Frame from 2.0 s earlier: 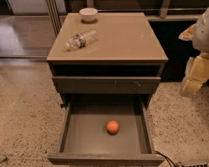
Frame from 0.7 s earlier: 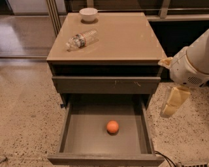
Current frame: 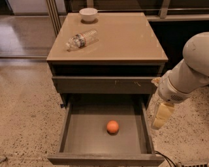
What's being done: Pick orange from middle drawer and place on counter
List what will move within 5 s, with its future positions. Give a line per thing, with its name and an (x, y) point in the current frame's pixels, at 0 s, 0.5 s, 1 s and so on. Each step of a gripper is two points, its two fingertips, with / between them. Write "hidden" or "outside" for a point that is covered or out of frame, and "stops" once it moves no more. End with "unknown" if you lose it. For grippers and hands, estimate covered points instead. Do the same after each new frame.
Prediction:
robot gripper: (155, 128)/(152, 81) (155, 129)/(152, 82) (149, 130)/(146, 84) (138, 133)/(137, 90) (128, 137)/(129, 97) (121, 143)/(125, 103) (118, 146)/(122, 108) (114, 146)/(120, 109) (111, 145)/(119, 112) (109, 146)/(117, 115) (107, 146)/(116, 117)

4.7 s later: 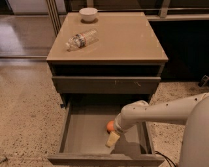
robot gripper: (108, 146)/(117, 116) (107, 146)/(115, 117) (105, 146)/(114, 118) (105, 143)/(113, 117) (104, 140)/(112, 117) (104, 139)/(112, 116) (105, 138)/(112, 118) (106, 136)/(110, 122) (106, 135)/(109, 125) (106, 135)/(109, 126) (106, 133)/(110, 122)

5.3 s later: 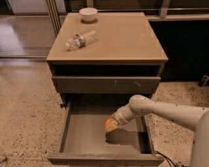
orange: (111, 125) (114, 119) (116, 112) (113, 101) (111, 90) (113, 85) (118, 73) (120, 54) (121, 36) (116, 32) (107, 36)
robot gripper: (106, 131)/(110, 118) (110, 125)/(113, 112) (111, 118)/(114, 104) (108, 109)/(111, 93) (105, 98)/(108, 82) (107, 93)/(109, 77) (112, 80)/(114, 64) (114, 61)/(117, 44) (115, 43)/(118, 26) (110, 39)/(112, 22) (102, 43)/(105, 25)

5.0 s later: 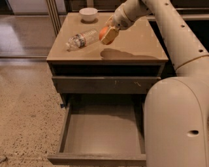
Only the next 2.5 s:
orange: (107, 36) (105, 42) (103, 49) stops
robot gripper: (102, 43)/(105, 25) (101, 49)/(102, 32) (99, 55)/(100, 39) (99, 55)/(100, 39) stops

